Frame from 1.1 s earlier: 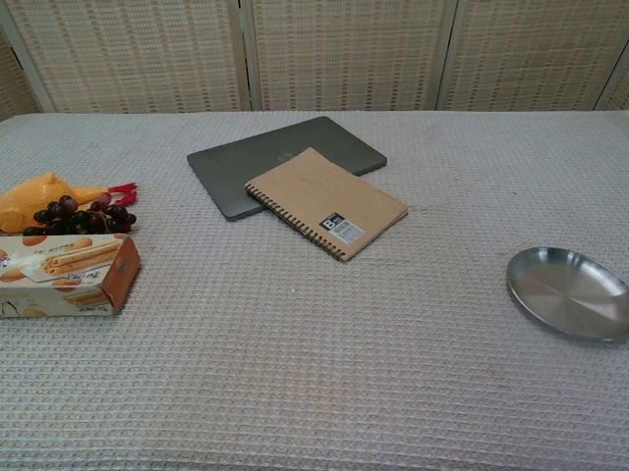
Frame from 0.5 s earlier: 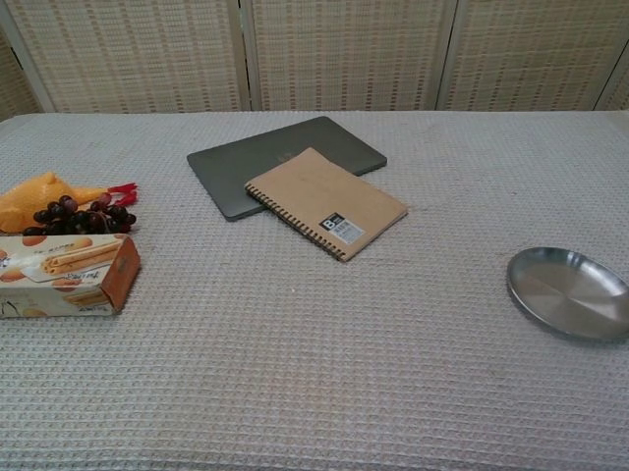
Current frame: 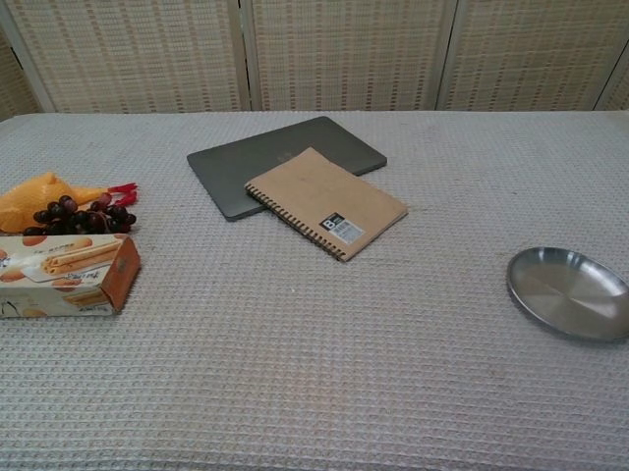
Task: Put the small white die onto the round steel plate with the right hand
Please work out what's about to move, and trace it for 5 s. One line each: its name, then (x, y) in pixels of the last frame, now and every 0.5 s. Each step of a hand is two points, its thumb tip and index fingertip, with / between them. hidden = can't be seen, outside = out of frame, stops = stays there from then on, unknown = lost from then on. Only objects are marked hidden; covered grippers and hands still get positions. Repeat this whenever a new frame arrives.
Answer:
small white die: hidden hidden hidden (605, 290) (557, 299) (558, 299) (558, 299) (558, 299) (558, 299) hidden hidden
white paper cup with blue stripe: hidden hidden hidden hidden hidden hidden hidden hidden (601, 261) (586, 270) (585, 276)
right robot hand: outside outside outside (627, 292)/(613, 270) (627, 273)/(627, 245) outside outside outside (621, 269)/(590, 234) (598, 278)/(570, 245) (596, 286)/(567, 252)

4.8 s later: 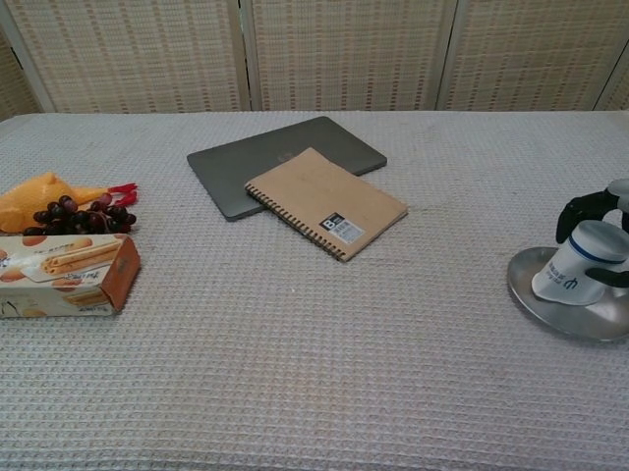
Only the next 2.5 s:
white paper cup with blue stripe: (580, 264) (592, 291) (594, 290) (592, 276) hidden hidden
right robot hand: (588, 273)/(561, 240) (605, 301)/(573, 266) (609, 301)/(576, 265) (606, 286)/(576, 250) outside outside

